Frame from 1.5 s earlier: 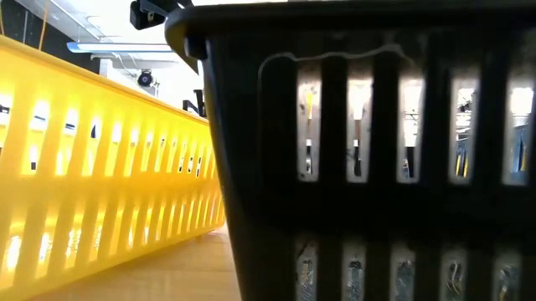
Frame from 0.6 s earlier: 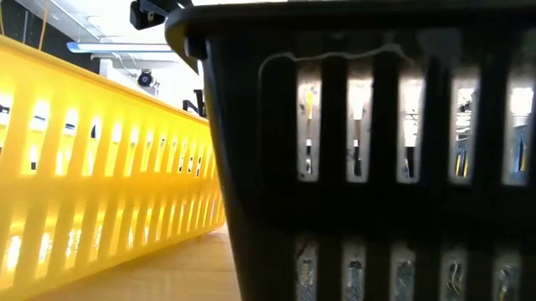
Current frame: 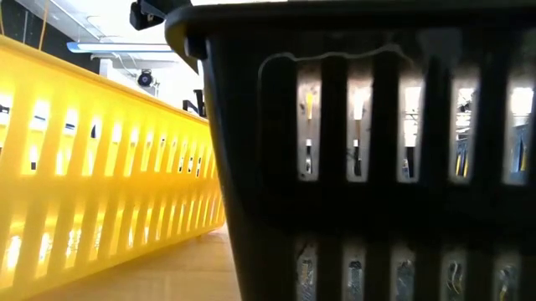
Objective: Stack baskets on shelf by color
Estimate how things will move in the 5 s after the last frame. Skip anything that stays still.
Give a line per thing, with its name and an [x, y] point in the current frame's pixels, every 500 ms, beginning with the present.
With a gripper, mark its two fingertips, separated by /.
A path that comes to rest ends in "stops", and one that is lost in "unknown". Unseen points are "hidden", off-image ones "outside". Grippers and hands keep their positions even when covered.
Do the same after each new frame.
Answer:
black robot gripper: [208, 38]/[213, 30] [208, 38]/[213, 30] [207, 39]/[212, 31] [202, 44]/[207, 36] [200, 46]/[205, 38] [198, 48]/[203, 40] stops

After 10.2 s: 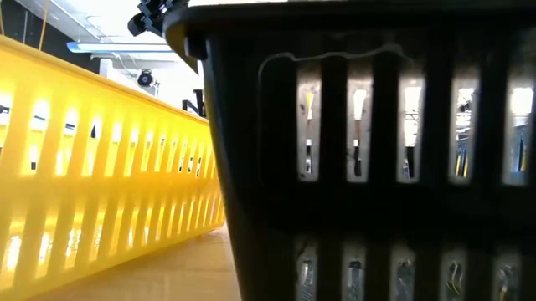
yellow slotted plastic basket: [94, 167] [94, 167] [94, 167] [94, 167] [94, 167] [94, 167] [94, 167] [93, 166] [103, 153] [143, 128] [199, 101]
black robot gripper: [194, 53]/[202, 43] [173, 65]/[182, 58] [147, 63]/[150, 51] outside outside outside [4, 114]/[0, 96] [21, 151]/[3, 144] [76, 141]/[71, 138] [126, 110]/[135, 104] [162, 80]/[168, 76]

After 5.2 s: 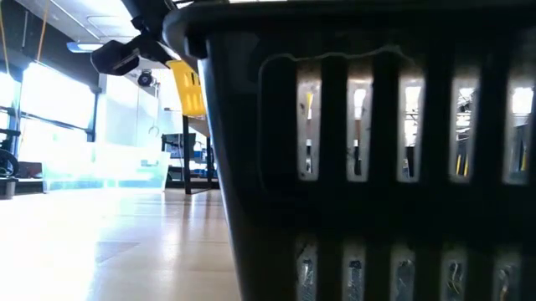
yellow slotted plastic basket: [222, 90] [234, 90] [237, 90] hidden hidden hidden [274, 60] [276, 29] [286, 21] [296, 21] hidden
black robot gripper: [176, 69]/[181, 65] [186, 75]/[190, 71] [189, 77]/[193, 73] [207, 74]/[210, 69] [222, 67]/[225, 63] [229, 58]/[232, 54] [234, 37]/[237, 33] [231, 16]/[234, 13] [230, 17]/[234, 14] [227, 21]/[230, 18] [222, 27]/[225, 24]

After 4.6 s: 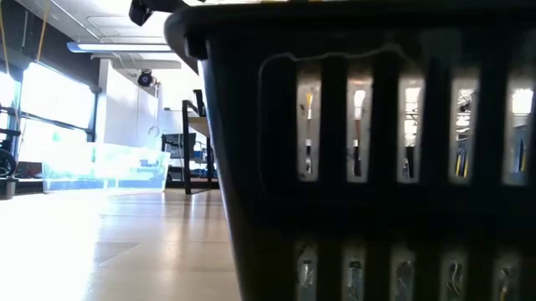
black robot gripper: [226, 22]/[229, 18] [221, 28]/[224, 25] [218, 33]/[221, 30] [217, 34]/[220, 31] [216, 35]/[220, 31] [216, 35]/[219, 32] [216, 35]/[219, 32] [215, 37]/[220, 30] [212, 40]/[219, 31] [208, 44]/[215, 35] [206, 47]/[213, 37]

